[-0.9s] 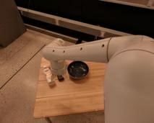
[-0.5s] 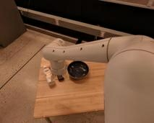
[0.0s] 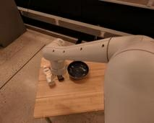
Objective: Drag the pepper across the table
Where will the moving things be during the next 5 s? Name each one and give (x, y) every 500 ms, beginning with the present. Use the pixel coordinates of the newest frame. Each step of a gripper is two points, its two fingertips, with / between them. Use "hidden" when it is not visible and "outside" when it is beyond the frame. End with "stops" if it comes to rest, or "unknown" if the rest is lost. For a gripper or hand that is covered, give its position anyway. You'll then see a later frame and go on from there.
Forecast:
robot's right gripper: (53, 81)/(68, 79) (53, 81)/(68, 79) (53, 81)/(69, 79) (49, 66)/(64, 64) (47, 65)/(62, 61) (59, 54)/(73, 56) (57, 53)/(70, 55) (48, 52)/(60, 53) (45, 54)/(58, 54) (39, 59)/(52, 59) (36, 60)/(49, 60)

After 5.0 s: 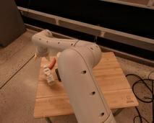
red chili pepper: (52, 64) (52, 64) (52, 64) (52, 64) (52, 64) hidden hidden (52, 64) (51, 63) (40, 56) (28, 49)
robot's right gripper: (36, 60)/(49, 60) (37, 54)/(49, 58) (41, 60)/(53, 63) (44, 59)/(55, 61) (48, 59)/(59, 61) (47, 62)/(57, 64) (47, 65)/(57, 67) (49, 66)/(56, 68) (52, 65)/(53, 66) (41, 52)/(42, 52) (21, 54)/(22, 53)

